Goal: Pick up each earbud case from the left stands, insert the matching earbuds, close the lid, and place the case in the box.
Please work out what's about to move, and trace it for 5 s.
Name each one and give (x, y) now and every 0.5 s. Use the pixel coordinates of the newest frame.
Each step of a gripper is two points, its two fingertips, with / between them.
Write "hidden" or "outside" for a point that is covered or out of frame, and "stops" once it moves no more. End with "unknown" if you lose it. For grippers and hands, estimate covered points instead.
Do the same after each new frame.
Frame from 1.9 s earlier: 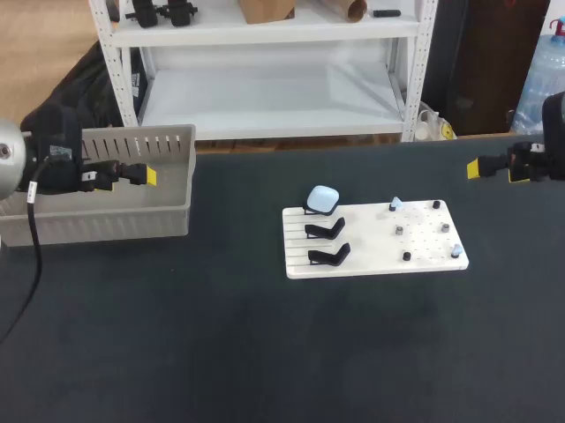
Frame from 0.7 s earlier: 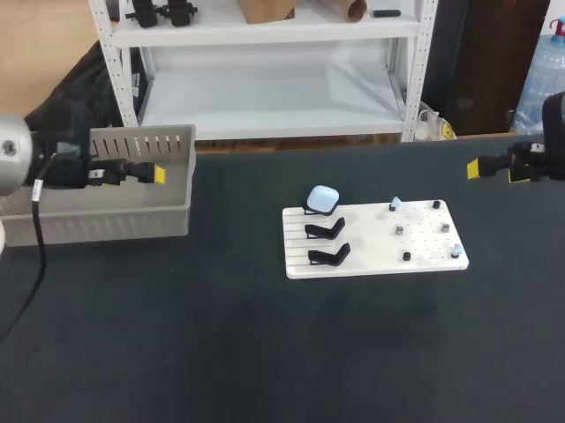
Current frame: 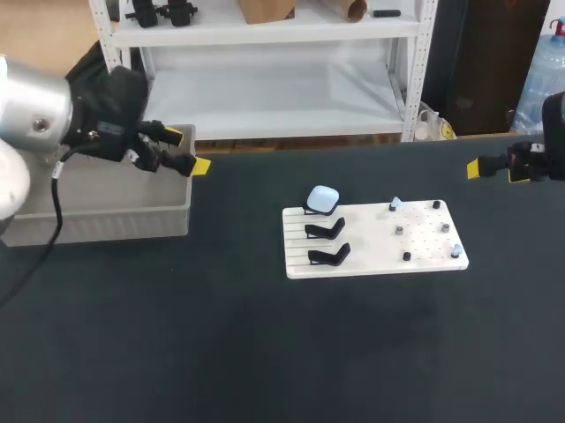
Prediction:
robot's left gripper: (181, 141)/(205, 166) (228, 144)/(235, 177) (264, 157)/(266, 190) (287, 170)/(288, 202) (297, 188)/(297, 214) (304, 191)/(305, 206) (310, 192)/(311, 207) (317, 192)/(318, 207) (321, 192)/(322, 207) stops

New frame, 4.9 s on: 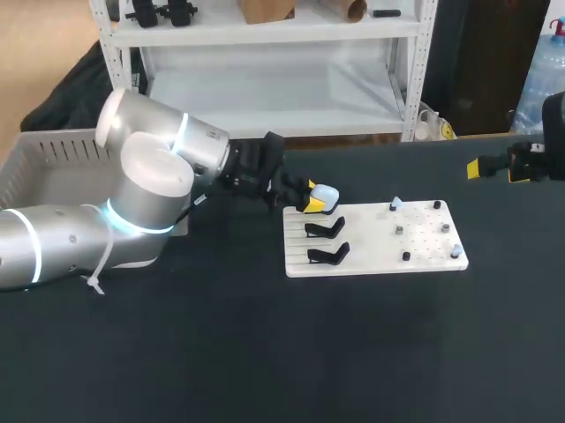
light blue earbud case: (324, 197) (325, 190) (325, 182) (326, 176) (333, 176) (349, 175) (359, 176) (357, 181) stops
robot's left gripper: (323, 197)/(323, 205) (320, 175)/(320, 183) (329, 171)/(328, 182) (326, 174)/(327, 185) (329, 173)/(329, 184) (353, 172)/(353, 183) (362, 173)/(361, 184) (358, 177)/(358, 188) stops
robot's right gripper: (472, 173)/(511, 176) (472, 173)/(511, 176) (472, 173)/(511, 176) (472, 173)/(511, 176) (464, 173)/(502, 174) (433, 208)/(470, 201) (406, 215)/(444, 205) (383, 200)/(424, 192) (368, 197)/(410, 190) (363, 195)/(405, 188) (361, 191)/(402, 185)

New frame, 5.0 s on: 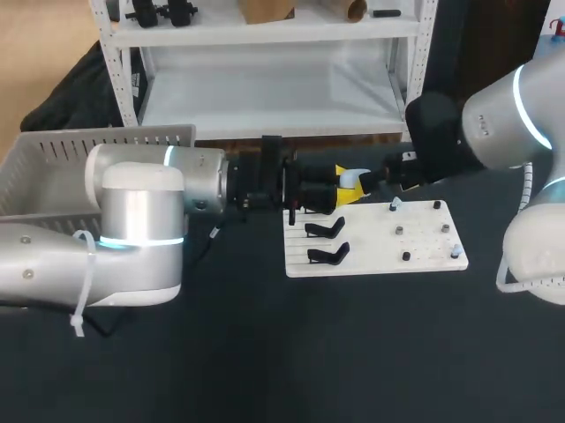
light blue earbud case: (356, 182) (356, 179) (357, 179) (355, 184) (353, 189) (351, 193) (349, 194) stops
robot's left gripper: (358, 180)/(359, 191) (358, 180)/(359, 191) (358, 180)/(359, 191) (358, 183)/(359, 194) (357, 189)/(358, 199) (348, 198)/(349, 208) stops
robot's right gripper: (361, 191)/(402, 185) (362, 185)/(404, 179) (386, 182)/(428, 176) (439, 215)/(486, 203) (447, 238)/(496, 220) (449, 247)/(492, 231) (450, 251)/(480, 238) (447, 254)/(468, 246) (450, 254)/(467, 247) (453, 256)/(471, 249) (455, 256)/(468, 250)

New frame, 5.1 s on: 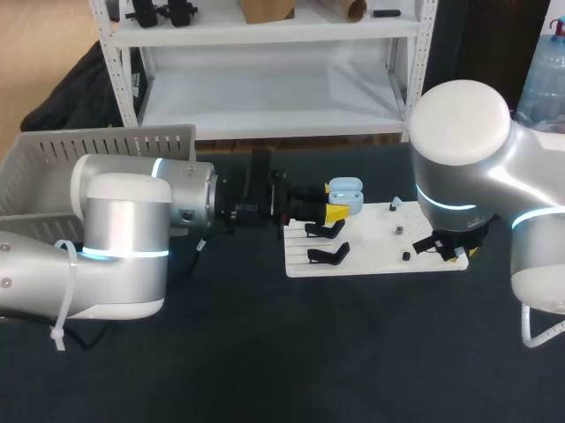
light blue earbud: (456, 250) (457, 251) (436, 234) (416, 218) (395, 201) (394, 201) (392, 201) (390, 199) hidden hidden (349, 186)
robot's right gripper: (456, 256)/(468, 251) (457, 255)/(466, 251) (456, 248)/(466, 245) (433, 228)/(443, 225) (393, 206)/(404, 203) (392, 208)/(403, 204) (392, 208)/(403, 204) (379, 195)/(391, 194) (353, 196)/(364, 198) (346, 193)/(357, 194) (351, 189)/(360, 191)

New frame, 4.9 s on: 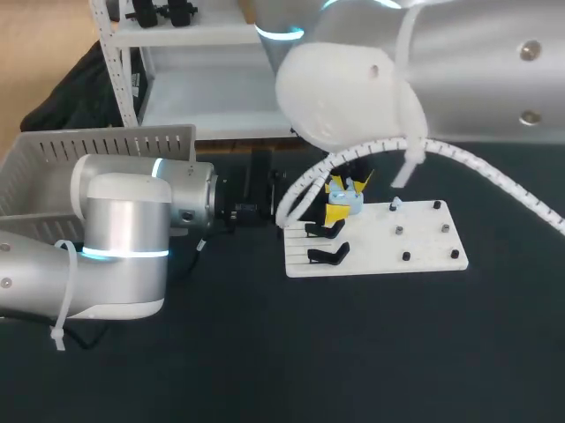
robot's right gripper: (352, 188)/(362, 190) (352, 194)/(362, 196) (352, 194)/(362, 195) (353, 193)/(363, 194) (353, 193)/(363, 195) (353, 195)/(363, 197) (340, 187)/(366, 192) (356, 169)/(393, 178) (404, 155)/(428, 163) (395, 177)/(421, 183) (396, 196)/(418, 203)

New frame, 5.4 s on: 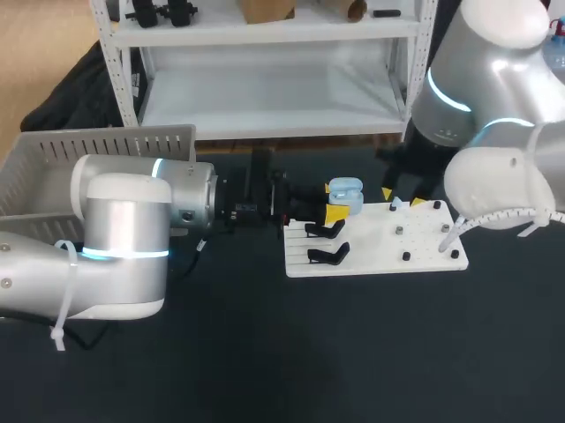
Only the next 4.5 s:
light blue earbud: (395, 203) (395, 203) (395, 203) (396, 202) (397, 201) (400, 197) (417, 179) (407, 172) (366, 177) (348, 178)
robot's right gripper: (391, 197)/(412, 203) (394, 200)/(410, 206) (394, 203)/(408, 209) (395, 203)/(406, 208) (395, 205)/(403, 208) (396, 196)/(404, 199) (417, 182)/(426, 185) (411, 169)/(421, 172) (362, 177)/(373, 180) (344, 181)/(355, 183)

